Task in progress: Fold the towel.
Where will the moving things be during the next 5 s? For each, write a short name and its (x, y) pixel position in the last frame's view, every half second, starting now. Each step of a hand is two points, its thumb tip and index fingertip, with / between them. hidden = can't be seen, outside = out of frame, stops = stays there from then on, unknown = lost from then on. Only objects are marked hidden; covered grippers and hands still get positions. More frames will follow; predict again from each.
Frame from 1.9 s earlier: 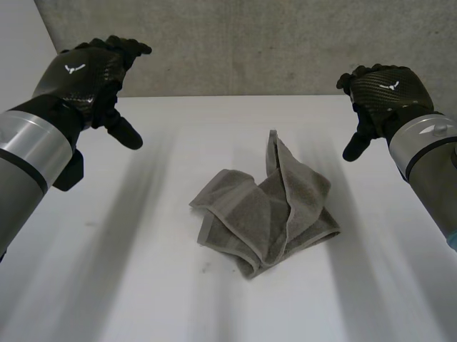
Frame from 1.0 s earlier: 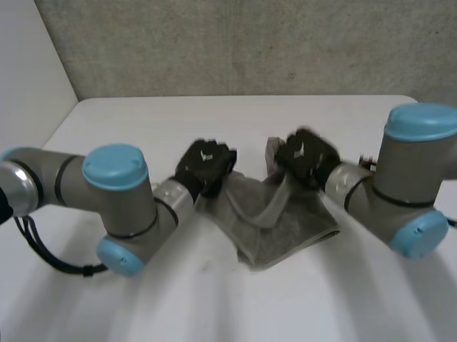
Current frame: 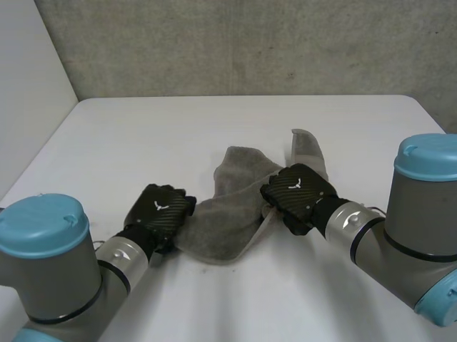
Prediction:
gray towel: (248, 199) (244, 206) (243, 208) (246, 207) (241, 210) (214, 75) (218, 182) (210, 203) (203, 220) (200, 216) (206, 211)
left robot hand: (175, 241)/(191, 207) (193, 258)/(214, 210) (218, 282)/(234, 209) (227, 229)/(228, 194) (163, 227)/(176, 199) outside (163, 227)/(175, 199) (156, 258)/(172, 231) (151, 282)/(169, 255) (151, 276)/(167, 250) (146, 257)/(160, 230)
right robot hand: (278, 212)/(264, 192) (284, 189)/(271, 167) (281, 166)/(273, 141) (286, 166)/(278, 141) (278, 239)/(255, 221) outside (268, 234)/(248, 214) (263, 214)/(238, 195) (259, 193)/(232, 175) (262, 170)/(245, 154) (316, 205)/(296, 185)

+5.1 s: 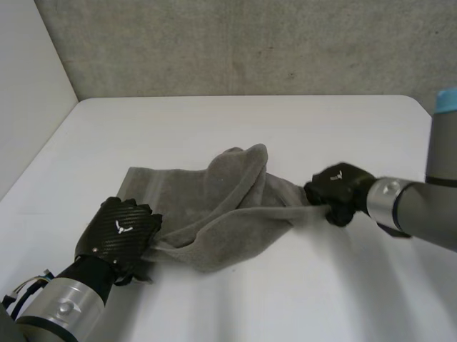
gray towel: (207, 210) (261, 157) (249, 133) (238, 148) (228, 173) (243, 171) (246, 189) (246, 214) (245, 204) stops
left robot hand: (144, 253)/(158, 225) (96, 103)/(113, 66) (121, 65)/(132, 38) (133, 125)/(145, 100) (141, 209)/(156, 185) (132, 210)/(148, 180) (107, 209)/(124, 185) (120, 194)/(137, 174) (130, 167)/(151, 133) (135, 175)/(156, 120) (136, 189)/(155, 123)
right robot hand: (330, 215)/(308, 194) (414, 71)/(396, 44) (370, 40)/(358, 16) (353, 104)/(339, 80) (343, 191)/(325, 167) (393, 179)/(380, 157) (401, 214)/(380, 190) (390, 200)/(368, 173) (384, 175)/(365, 130) (382, 215)/(361, 163) (342, 236)/(317, 188)

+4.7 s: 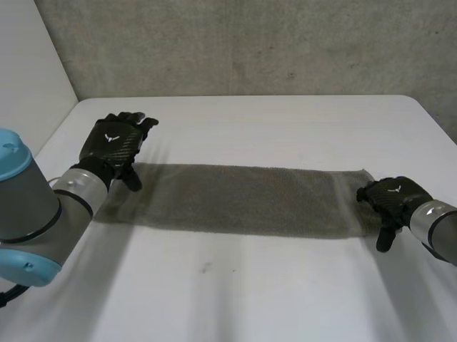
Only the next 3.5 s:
gray towel: (244, 200) (245, 205) (246, 209) (246, 210) (241, 211) (227, 215) (223, 219) (227, 217)
left robot hand: (136, 187)/(156, 122) (135, 190)/(154, 123) (134, 192)/(152, 124) (164, 205)/(188, 139) (184, 215)/(209, 149) (165, 202)/(186, 133) (174, 198)/(193, 131) (218, 222)/(238, 161)
right robot hand: (383, 248)/(360, 196) (314, 228)/(288, 182) (246, 207)/(216, 168) (272, 228)/(245, 180) (292, 229)/(270, 180) (251, 214)/(227, 166) (242, 226)/(216, 167) (287, 221)/(269, 163)

